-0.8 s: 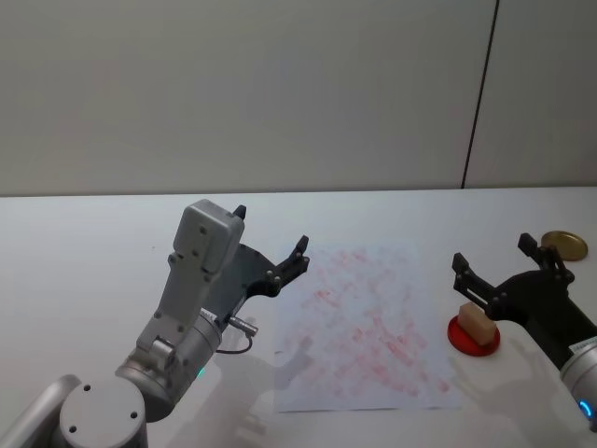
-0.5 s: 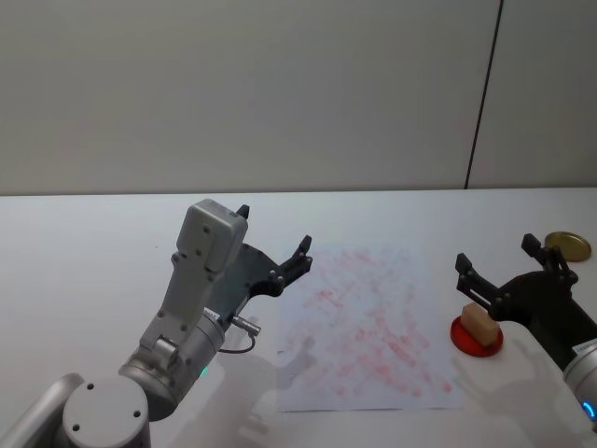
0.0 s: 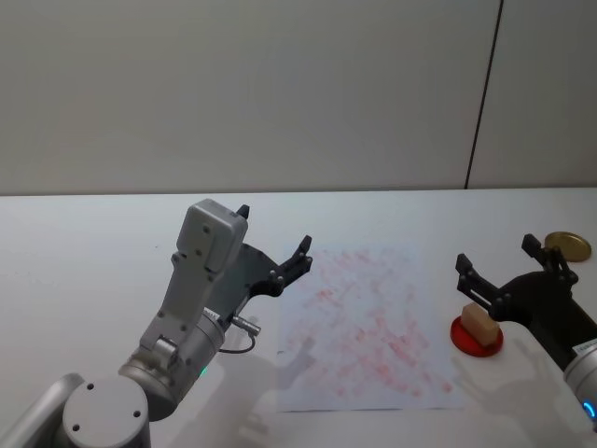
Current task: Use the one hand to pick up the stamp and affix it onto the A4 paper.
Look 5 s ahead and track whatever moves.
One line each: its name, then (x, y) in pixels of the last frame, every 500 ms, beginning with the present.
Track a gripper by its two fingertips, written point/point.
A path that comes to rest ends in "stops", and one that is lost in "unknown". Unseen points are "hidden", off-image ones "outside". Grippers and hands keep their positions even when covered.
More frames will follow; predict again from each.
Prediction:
wooden stamp: (480, 324) (480, 324) (480, 324) (480, 324) (479, 324) (476, 320) (464, 299) (419, 288) (384, 288) (361, 290) (353, 293)
robot's right gripper: (458, 263)/(520, 243) (460, 283)/(518, 260) (456, 313)/(509, 289) (452, 327)/(504, 304) (459, 332)/(491, 316) (471, 322)/(483, 317) (461, 303)/(472, 297) (414, 292)/(425, 285) (374, 290)/(385, 283) (352, 292)/(362, 285) (344, 294)/(354, 288)

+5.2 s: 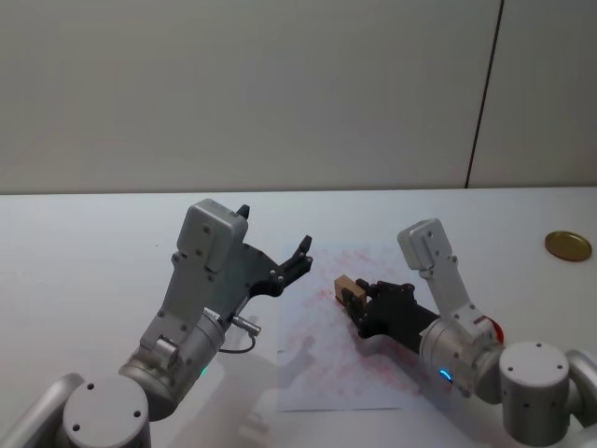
wooden stamp: (351, 293) (351, 293) (351, 292) (358, 256) (387, 235) (424, 262) (453, 286) (472, 301) (478, 313) (485, 323) (487, 325)
robot's right gripper: (343, 294)/(353, 288) (342, 296)/(352, 289) (343, 296)/(352, 290) (351, 257)/(362, 251) (384, 239)/(394, 232) (417, 266)/(428, 259) (447, 290)/(458, 283) (465, 304)/(477, 298) (472, 317)/(484, 311) (472, 326)/(490, 316) (460, 329)/(501, 308)

